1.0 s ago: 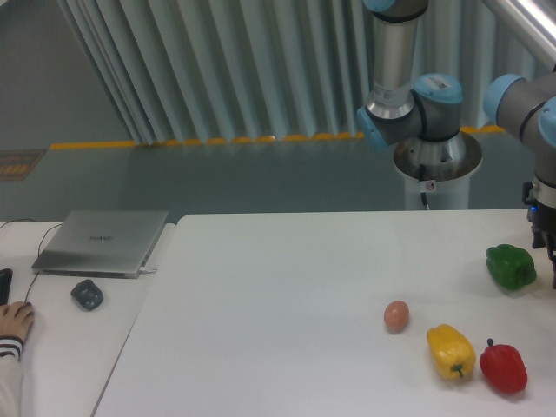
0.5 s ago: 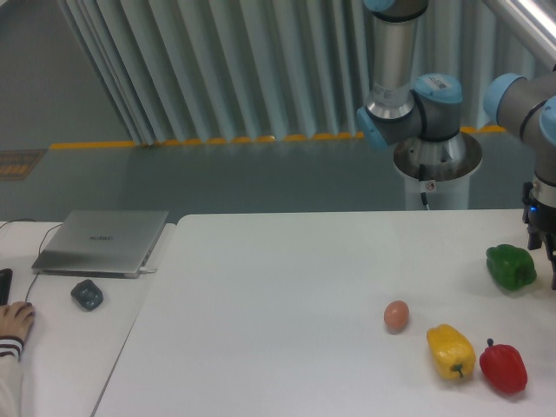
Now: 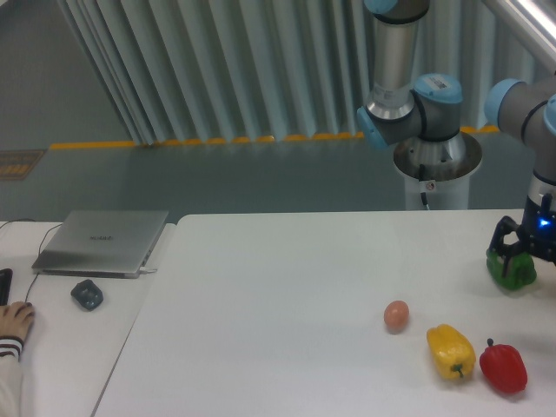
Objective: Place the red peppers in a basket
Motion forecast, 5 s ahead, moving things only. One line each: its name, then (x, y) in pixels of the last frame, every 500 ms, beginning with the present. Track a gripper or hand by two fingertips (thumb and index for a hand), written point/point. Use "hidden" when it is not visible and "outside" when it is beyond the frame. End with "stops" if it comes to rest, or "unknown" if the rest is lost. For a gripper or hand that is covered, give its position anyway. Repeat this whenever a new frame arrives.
human hand: (1, 313)/(11, 303) (2, 312)/(14, 302) (2, 311)/(14, 301) (4, 307)/(14, 296) (9, 304)/(19, 294) (10, 303)/(20, 294) stops
gripper: outside/(510, 273) (543, 319)/(485, 306) (539, 330)/(483, 318) (537, 347)/(481, 334) (542, 357)/(487, 344) (532, 363)/(477, 349) (534, 366)/(479, 353) (526, 367)/(484, 357) (543, 342)/(499, 330) outside/(554, 298) outside

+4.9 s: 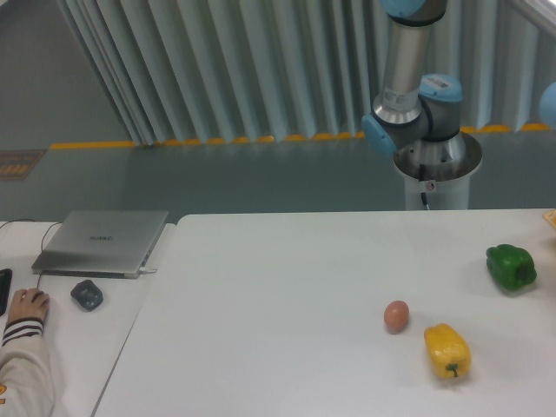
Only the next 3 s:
gripper: outside outside outside outside outside outside/(554, 232) outside/(534, 242)

